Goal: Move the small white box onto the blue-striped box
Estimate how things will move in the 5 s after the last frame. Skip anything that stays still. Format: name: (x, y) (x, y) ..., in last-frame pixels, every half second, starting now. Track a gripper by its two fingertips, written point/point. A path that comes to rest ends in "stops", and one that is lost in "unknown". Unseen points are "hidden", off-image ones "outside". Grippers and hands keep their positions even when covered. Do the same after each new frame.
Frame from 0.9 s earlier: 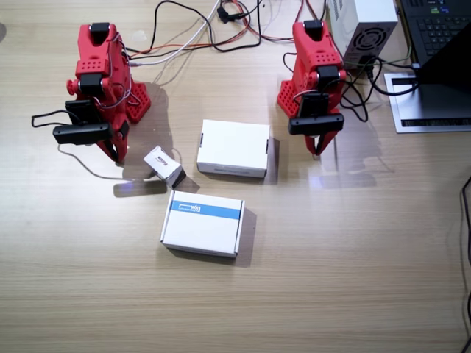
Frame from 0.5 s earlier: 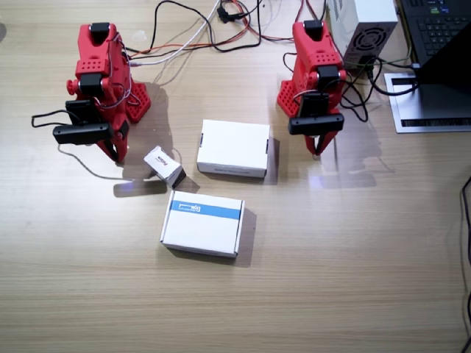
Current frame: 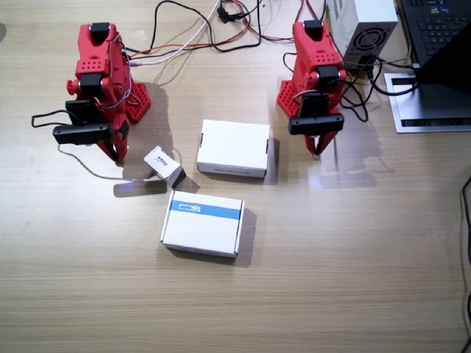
small white box: (164, 166) (164, 166) (164, 166) (164, 166) (164, 166) (161, 163) (197, 134) (225, 125) (230, 124) (230, 124) (230, 132)
robot's left gripper: (317, 156)/(317, 156) (317, 156)/(317, 156) (317, 156)/(317, 156) (318, 155)/(318, 155) (318, 155)/(318, 155) (319, 156)/(319, 156) (320, 157)/(320, 157) (324, 160)/(315, 163) (320, 126)/(300, 135) (246, 122)/(220, 137) (244, 128)/(234, 135)
robot's right gripper: (118, 161)/(118, 161) (118, 161)/(118, 161) (118, 161)/(118, 161) (119, 160)/(126, 159) (138, 173)/(175, 156) (162, 179)/(176, 172) (189, 135)/(196, 130) (234, 139)/(257, 119) (141, 179)/(184, 169) (87, 188)/(123, 194) (89, 188)/(123, 194)

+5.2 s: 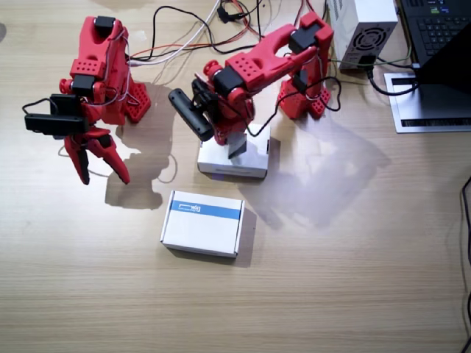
small white box: (230, 136) (229, 198) (208, 211) (196, 229) stops
blue-striped box: (202, 224) (195, 230) (191, 232) stops
robot's left gripper: (239, 139)/(229, 145) (236, 210)/(227, 217) (218, 209)/(206, 214) (208, 241)/(177, 255) (287, 136)/(286, 136) (327, 155)/(327, 155) stops
robot's right gripper: (88, 185)/(123, 190) (105, 172)/(108, 173) (114, 165)/(114, 165) (114, 165)/(114, 165) (121, 166)/(121, 166) (123, 163)/(126, 164) (104, 163)/(104, 163) stops

